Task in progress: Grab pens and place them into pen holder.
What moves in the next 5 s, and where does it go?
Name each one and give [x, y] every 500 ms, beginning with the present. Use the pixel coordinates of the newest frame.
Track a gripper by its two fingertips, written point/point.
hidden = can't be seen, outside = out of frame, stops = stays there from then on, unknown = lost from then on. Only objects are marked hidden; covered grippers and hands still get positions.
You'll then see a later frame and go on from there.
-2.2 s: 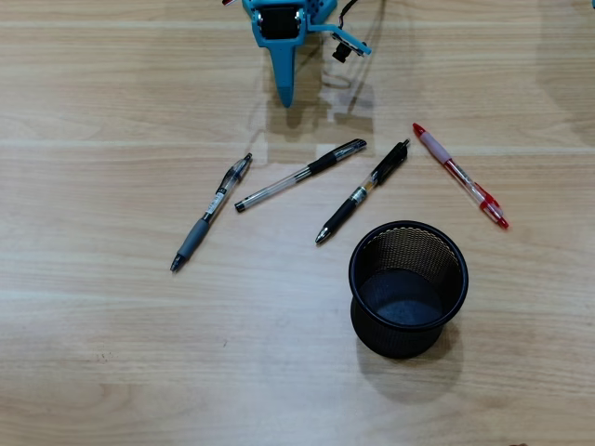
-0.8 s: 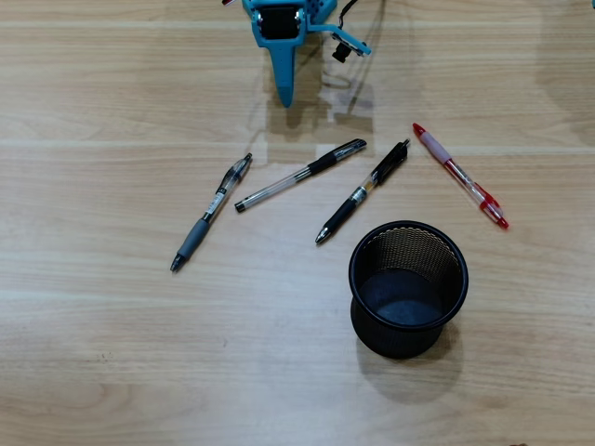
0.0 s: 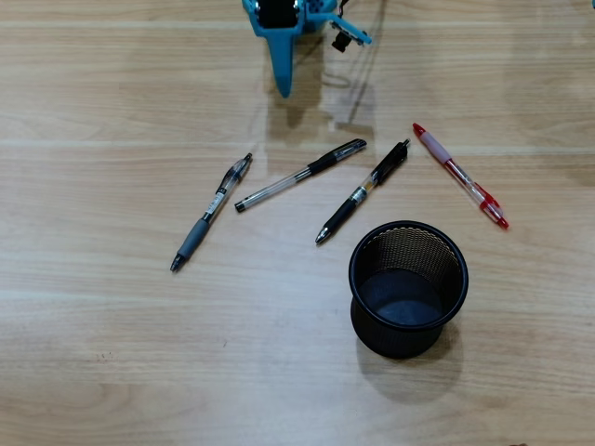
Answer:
gray-grip retractable pen: [211, 213] [211, 213] [211, 213] [211, 213] [211, 213] [211, 213] [211, 213] [214, 214] [217, 217] [204, 212] [205, 182]
blue robot gripper: [284, 98]/[286, 95] [270, 87]/[271, 85] [242, 118]/[246, 118] [206, 155]/[214, 158] [193, 173]/[207, 178] [189, 181]/[223, 193] [193, 198]/[229, 210] [204, 211]/[231, 221] [211, 216]/[225, 222] [198, 211]/[212, 216] [198, 186]/[215, 190]

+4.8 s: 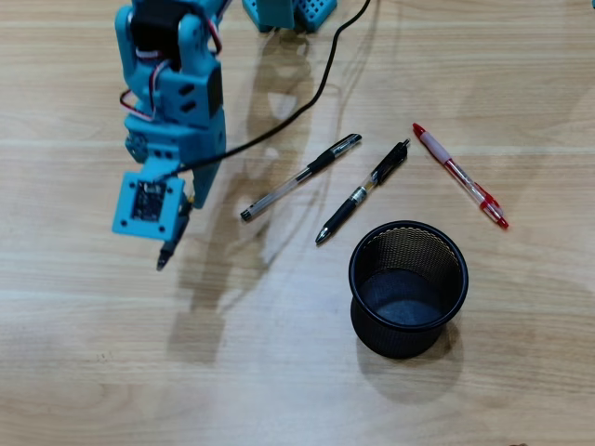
gray-grip retractable pen: [190, 202] [254, 164] [398, 180] [418, 233] [417, 266] [402, 286] [397, 298] stops
blue robot gripper: [185, 203]/[199, 208] [244, 173]/[266, 173] [386, 197]/[411, 192] [407, 245]/[430, 239] [382, 230]/[401, 226] [329, 173]/[342, 174] [287, 125]/[297, 129] [284, 133]/[305, 149] [289, 151]/[314, 172] [290, 165]/[313, 186] [297, 177]/[313, 190]

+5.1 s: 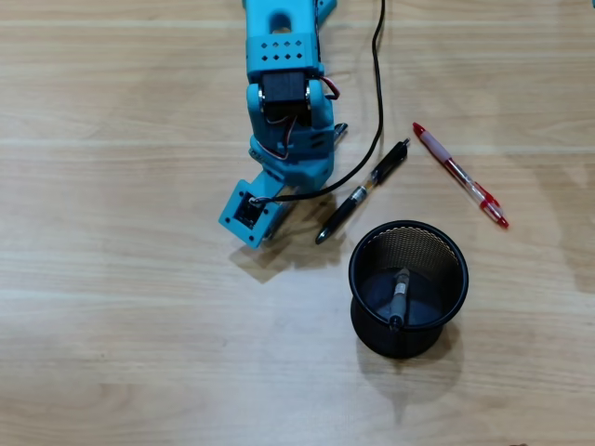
clear capped pen with black grip: [305, 182] [300, 179] [284, 170] [320, 118] [403, 122] [406, 199] [408, 277] [408, 293] stops
blue robot gripper: [298, 179]/[313, 190] [292, 180]/[303, 188] [273, 176]/[285, 184] [306, 117]/[329, 123] [391, 133]/[417, 125] [399, 190]/[430, 180] [407, 248]/[443, 235] [404, 196]/[422, 192] [397, 132]/[408, 133] [384, 140]/[402, 144] [359, 157]/[383, 163]

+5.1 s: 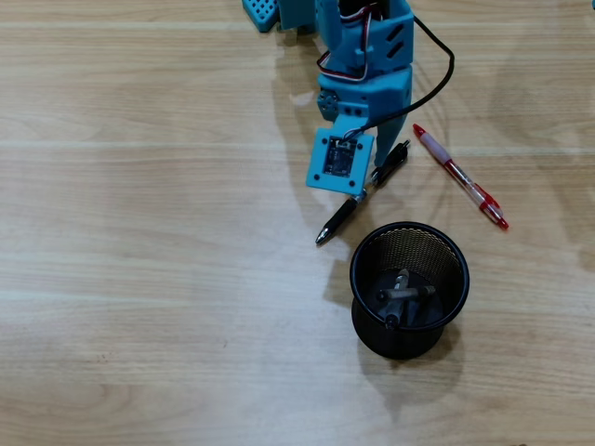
black retractable pen: [363, 191] [363, 191] [363, 191] [363, 190] [350, 180] [317, 138] [341, 123] [399, 111] [449, 140] [439, 239] [419, 303]
blue robot gripper: [353, 160]/[378, 166] [351, 172]/[377, 180] [351, 189]/[379, 200] [352, 185]/[373, 195] [344, 180]/[357, 187] [313, 138]/[328, 144] [333, 131]/[355, 130] [387, 129]/[414, 122] [434, 162]/[462, 153] [427, 244]/[458, 233] [412, 275]/[458, 258]

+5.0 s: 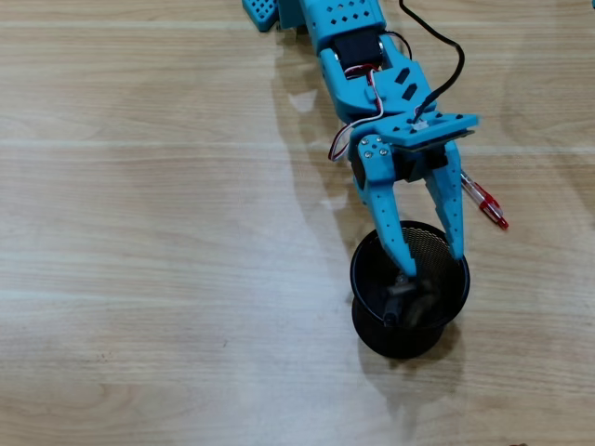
red pen: [460, 176] [460, 176] [460, 176] [460, 176] [460, 176] [460, 176] [460, 176] [461, 175] [468, 171] [474, 163] [473, 135]
blue robot gripper: [412, 275]/[458, 258] [451, 225]/[477, 216] [506, 135]/[514, 133] [516, 114]/[525, 109] [491, 139]/[506, 127] [467, 164]/[487, 146] [450, 179]/[475, 159] [444, 184]/[469, 166] [458, 174]/[469, 165] [463, 168]/[474, 159] [455, 149]/[472, 141]

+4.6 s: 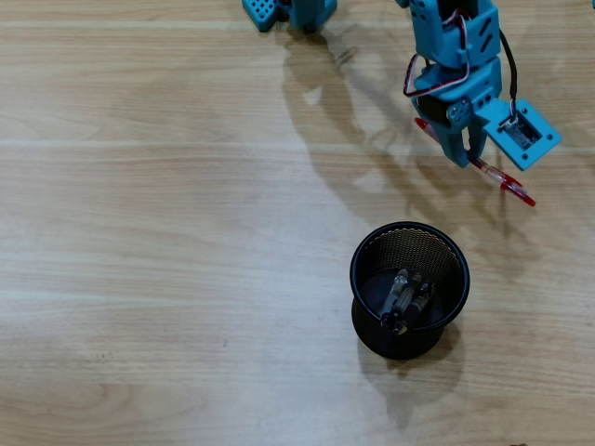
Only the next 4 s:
red pen: [475, 162] [473, 128] [470, 112] [463, 166] [439, 227] [428, 257] stops
blue robot gripper: [464, 167]/[475, 159] [453, 144]/[471, 136] [444, 136]/[468, 129] [441, 191]/[466, 182] [421, 245]/[445, 236] [390, 270]/[422, 260] [360, 198]/[381, 195] [330, 131]/[337, 132] [301, 113]/[304, 111]

